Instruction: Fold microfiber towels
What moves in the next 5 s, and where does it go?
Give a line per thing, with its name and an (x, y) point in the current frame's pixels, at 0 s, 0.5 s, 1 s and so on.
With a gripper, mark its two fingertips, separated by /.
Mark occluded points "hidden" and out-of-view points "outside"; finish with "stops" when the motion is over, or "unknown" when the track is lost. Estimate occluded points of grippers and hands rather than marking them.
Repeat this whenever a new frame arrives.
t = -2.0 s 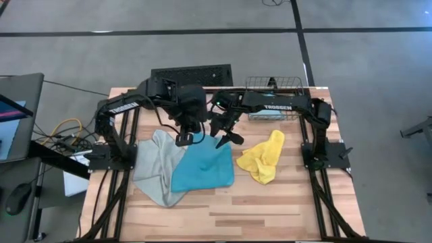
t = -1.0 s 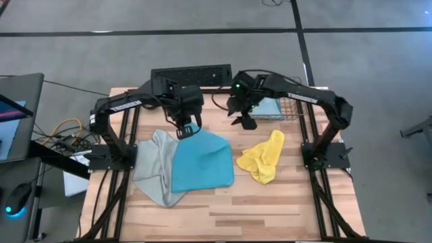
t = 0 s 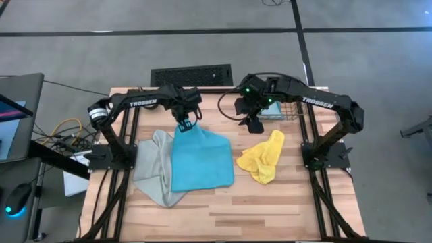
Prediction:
robot's left gripper: (183, 117)/(183, 118) (182, 116)/(182, 116) (179, 113)/(181, 117) (171, 124)/(172, 129) (172, 167)/(173, 172) (170, 186)/(170, 191) (175, 190)/(175, 195) stops
robot's right gripper: (240, 125)/(237, 115) (239, 125)/(237, 115) (241, 126)/(239, 115) (248, 135)/(246, 124) (250, 146)/(246, 135) (237, 172)/(234, 161) (228, 190)/(225, 179) (226, 187)/(224, 177) (230, 185)/(229, 175) (229, 181)/(229, 180) (229, 179)/(229, 179)

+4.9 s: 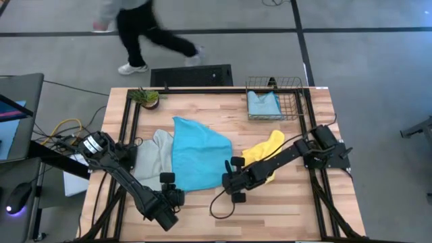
teal microfiber towel: (200, 157) (200, 156) (200, 156) (200, 154) (199, 149) (203, 135) (206, 116) (208, 105) (209, 104) (210, 103) (214, 111)
robot's left gripper: (177, 189)/(177, 194) (175, 185)/(175, 190) (173, 186)/(173, 187) (175, 189)/(175, 189) (172, 175)/(172, 175) (173, 147)/(173, 147) (172, 99)/(172, 99) (170, 89)/(170, 89) (173, 88)/(173, 88) (169, 80)/(169, 80) (179, 100)/(179, 100)
robot's right gripper: (229, 180)/(229, 179) (229, 176)/(229, 176) (226, 175)/(226, 175) (230, 173)/(230, 173) (229, 161)/(229, 160) (235, 123)/(235, 122) (237, 96)/(237, 96) (236, 82)/(236, 82) (236, 86)/(236, 86) (237, 80)/(237, 80) (234, 95)/(234, 95)

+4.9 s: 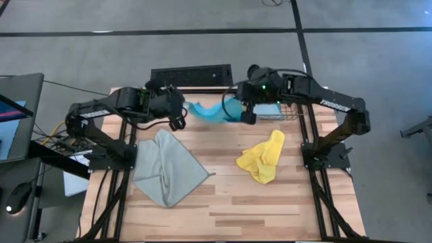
teal microfiber towel: (215, 111) (210, 106) (211, 93) (213, 124) (210, 135) (210, 111) (209, 90) (211, 110) (210, 123) (209, 133) (208, 144)
robot's left gripper: (179, 99)/(179, 99) (172, 86)/(172, 86) (174, 83)/(174, 83) (174, 124)/(174, 124) (173, 141)/(173, 141) (171, 92)/(171, 92) (170, 74)/(170, 74) (175, 108)/(175, 108) (175, 137)/(175, 137) (178, 160)/(178, 160) (178, 175)/(178, 175)
robot's right gripper: (234, 95)/(234, 95) (235, 82)/(235, 81) (237, 80)/(237, 80) (241, 112)/(241, 112) (238, 126)/(238, 125) (235, 78)/(235, 77) (240, 68)/(241, 67) (240, 96)/(240, 96) (240, 131)/(240, 131) (243, 154)/(243, 154) (245, 162)/(245, 162)

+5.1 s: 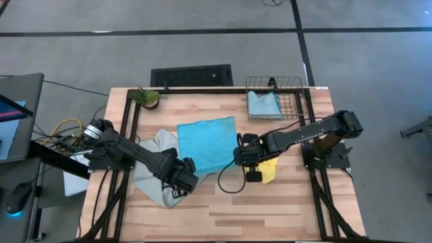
robot's left gripper: (178, 174)/(178, 174) (178, 149)/(178, 149) (177, 133)/(177, 133) (177, 128)/(177, 128) (176, 126)/(179, 130) (184, 151)/(185, 158) (185, 160)/(186, 166) (183, 152)/(184, 158) (185, 153)/(186, 159) (184, 156)/(185, 161) (180, 155)/(180, 155)
robot's right gripper: (244, 161)/(244, 160) (237, 132)/(237, 131) (234, 124)/(234, 124) (234, 123)/(234, 120) (232, 123)/(232, 117) (235, 126)/(236, 119) (235, 133)/(235, 125) stops

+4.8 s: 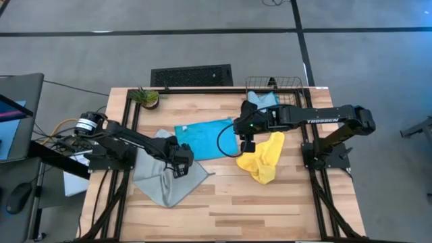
teal microfiber towel: (207, 140) (211, 140) (218, 140) (223, 140) (224, 140) (225, 140) stops
robot's left gripper: (181, 158)/(181, 159) (187, 148)/(187, 148) (199, 140)/(199, 140) (216, 138)/(216, 138) (231, 132)/(231, 132) (233, 140)/(233, 140) (236, 143)/(236, 143) (240, 142)/(238, 146) (229, 141)/(229, 147) (208, 138)/(211, 143) (210, 145)/(214, 147)
robot's right gripper: (234, 133)/(235, 126) (235, 133)/(235, 126) (239, 132)/(240, 125) (244, 129)/(245, 122) (251, 126)/(252, 119) (253, 124)/(255, 118) (254, 125)/(256, 118) (254, 125)/(256, 118) (256, 125)/(257, 119) stops

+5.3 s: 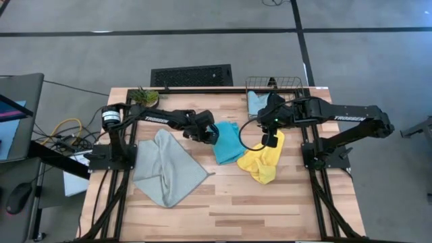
teal microfiber towel: (227, 142) (227, 142) (227, 142) (227, 142) (228, 141) (230, 140) (230, 128) (233, 115) (238, 96) (242, 76) (240, 72)
robot's left gripper: (207, 142)/(212, 143) (208, 139)/(213, 140) (212, 137)/(217, 138) (213, 136)/(215, 136) (215, 137)/(215, 137) (221, 130)/(221, 130) (227, 118)/(227, 118) (229, 107)/(229, 107) (234, 83)/(234, 83) (235, 64)/(235, 64) (234, 59)/(234, 59)
robot's right gripper: (258, 126)/(259, 119) (258, 126)/(259, 119) (257, 126)/(259, 119) (257, 126)/(258, 119) (259, 126)/(260, 119) (264, 121)/(266, 115) (266, 118)/(268, 112) (267, 122)/(268, 113) (269, 124)/(270, 112) (262, 112)/(266, 100) (239, 96)/(245, 84)

